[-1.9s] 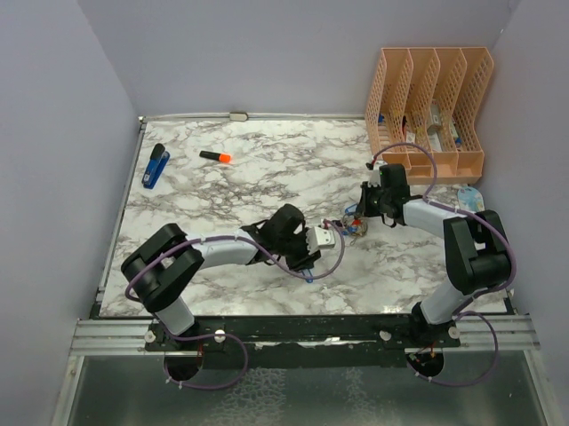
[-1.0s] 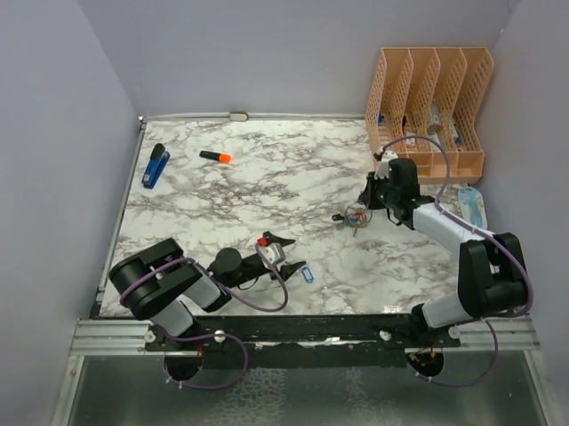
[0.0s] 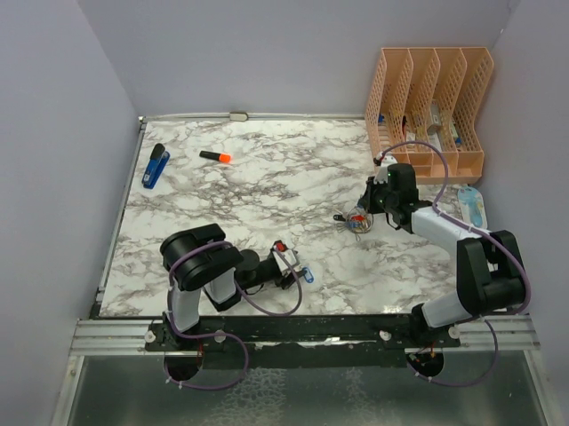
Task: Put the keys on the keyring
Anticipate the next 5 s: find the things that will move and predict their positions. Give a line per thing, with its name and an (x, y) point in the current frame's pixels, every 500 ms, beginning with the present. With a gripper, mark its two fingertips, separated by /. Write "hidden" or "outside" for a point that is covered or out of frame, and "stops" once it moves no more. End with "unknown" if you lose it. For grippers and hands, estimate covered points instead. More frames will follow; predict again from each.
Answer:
key with blue tag: (307, 274) (307, 272) (306, 270) (307, 264) stops
robot's left gripper: (300, 254)/(308, 271) (303, 254)/(310, 267) (306, 257)/(309, 263) (307, 259)/(307, 260) (307, 259)/(307, 259) stops
robot's right gripper: (360, 202)/(361, 202) (360, 203)/(361, 203) (360, 203)/(361, 203) (364, 206)/(365, 206) (377, 204)/(392, 204) (353, 219)/(362, 214) (347, 219)/(351, 215) (342, 229)/(345, 224) (343, 232)/(346, 228) (343, 225)/(347, 220) (343, 228)/(346, 223)

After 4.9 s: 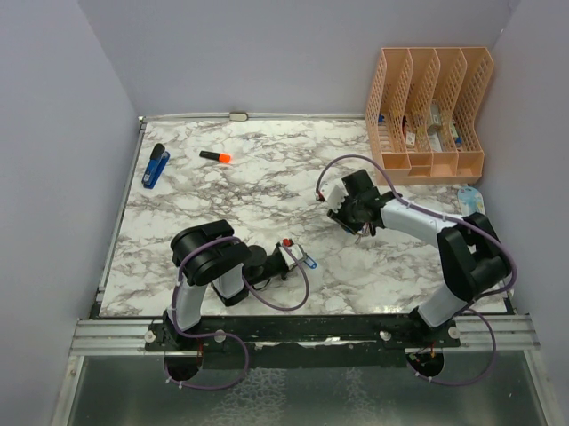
keyring with colourful tagged keys: (358, 223) (358, 223) (360, 222) (360, 221) (360, 221) (360, 221) (360, 221) (356, 219) (341, 214) (336, 214) (334, 214)
robot's right gripper: (343, 228)/(346, 223) (341, 225)/(342, 222) (337, 215)/(337, 214) (327, 200)/(329, 198) (352, 229)/(362, 227) (357, 238)/(364, 238) (359, 238)/(363, 238) (354, 237)/(355, 237) (331, 225)/(332, 226) (322, 212)/(327, 213) (312, 212)/(315, 207)

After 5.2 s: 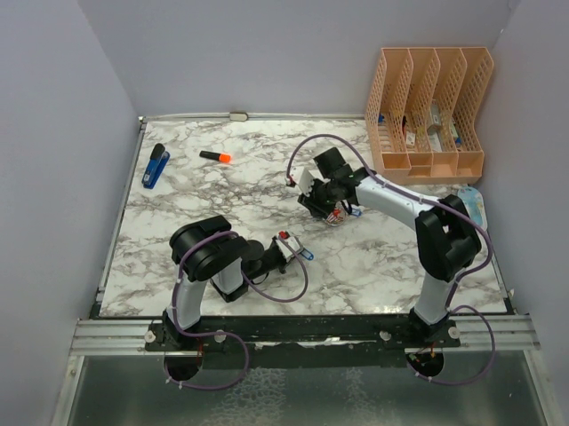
key with blue tag: (306, 254) (306, 254) (306, 254) (306, 254) (306, 254) (306, 254) (305, 253) (305, 253) hidden (318, 193) (317, 190)
keyring with colourful tagged keys: (334, 214) (334, 214) (334, 213) (334, 213) (334, 213) (334, 213) (334, 213) (334, 211) (337, 208) (350, 214) (337, 214)
robot's left gripper: (303, 247)/(303, 247) (303, 247)/(303, 247) (303, 247)/(304, 247) (303, 247)/(304, 247) (303, 247)/(303, 247) (303, 247)/(303, 247) (303, 246)/(303, 247) (302, 245)/(302, 245) (301, 188)/(301, 189) (317, 185)/(317, 185) (318, 179)/(319, 179)
robot's right gripper: (312, 214)/(315, 207) (318, 214)/(318, 206) (318, 222)/(319, 216) (319, 225)/(319, 220) (317, 221)/(318, 216) (317, 219)/(317, 214) (315, 216)/(315, 213) (319, 212)/(319, 211) (332, 179)/(332, 178) (344, 180)/(345, 180) (349, 190)/(350, 190)

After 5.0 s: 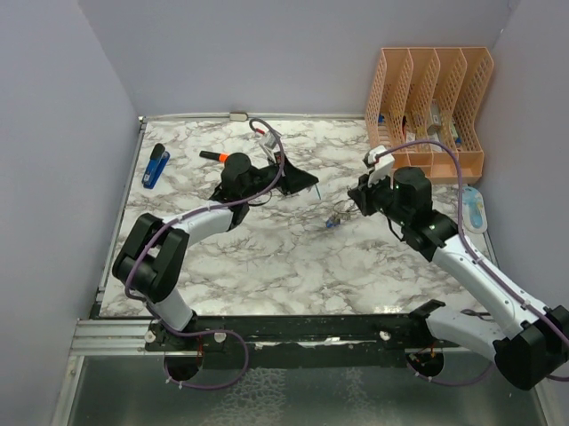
keyring with colourful tagged keys: (339, 214) (315, 220) (307, 244) (301, 229) (307, 221) (315, 219) (325, 225) (317, 224) (320, 212) (327, 223) (323, 211)
robot's right gripper: (349, 191)/(350, 191) (324, 201)/(325, 201) (300, 215)/(300, 214) (298, 201)/(299, 200) (310, 188)/(311, 188) (322, 188)/(323, 187) (324, 196)/(324, 195) (317, 200)/(318, 200) (323, 185)/(324, 185) (329, 194)/(330, 194) (327, 185)/(328, 185)

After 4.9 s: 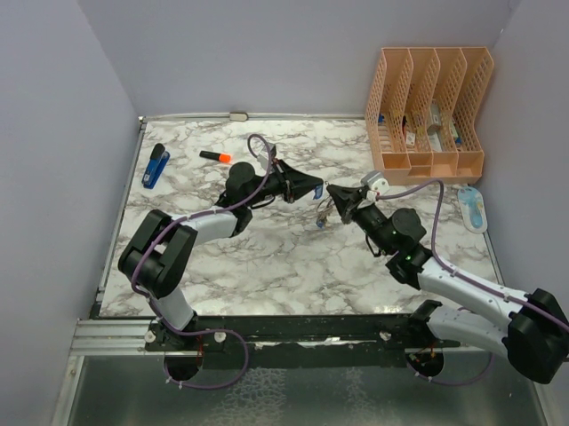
key with blue tag: (319, 190) (320, 193) (321, 193) (321, 193) (325, 200) (327, 202) (329, 202) (326, 199) (325, 200) (323, 201) (319, 201)
keyring with colourful tagged keys: (324, 211) (321, 212) (325, 217) (325, 217) (330, 223) (329, 224) (336, 227) (318, 215) (314, 215) (315, 217) (319, 220)
robot's left gripper: (322, 181)/(322, 180) (324, 182)/(324, 182) (325, 182)/(325, 182) (325, 182)/(325, 182) (330, 186)/(330, 186) stops
robot's right gripper: (327, 186)/(328, 185) (324, 186)/(325, 185) (326, 188)/(326, 187) (326, 189)/(327, 189) (333, 196)/(334, 195) (336, 199)/(337, 198) (337, 200)/(338, 199) (343, 198)/(344, 198) (331, 198)/(335, 195) (319, 202)/(326, 195) (322, 199)/(331, 191)

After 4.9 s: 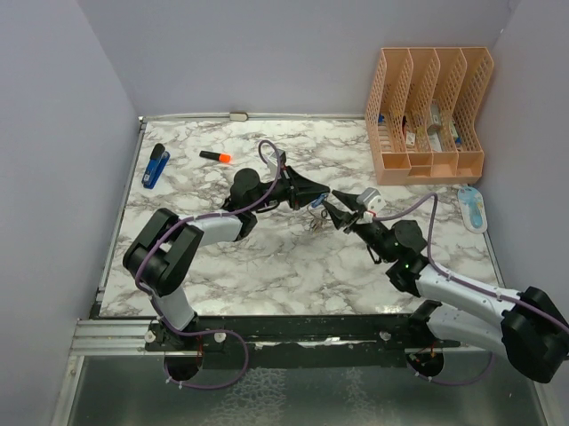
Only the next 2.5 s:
key with blue tag: (319, 201) (320, 201) (312, 201) (295, 196) (290, 200) (290, 201)
keyring with colourful tagged keys: (317, 218) (323, 225) (314, 214) (308, 206) stops
robot's left gripper: (329, 188)/(329, 188) (328, 190)/(328, 189) (315, 193)/(315, 193) (297, 183)/(298, 183) (288, 183)/(293, 183) (247, 164)/(265, 166)
robot's right gripper: (322, 200)/(330, 191) (328, 203)/(339, 194) (339, 208)/(365, 194) (335, 211)/(361, 198) (336, 213)/(363, 201) (333, 205)/(361, 194)

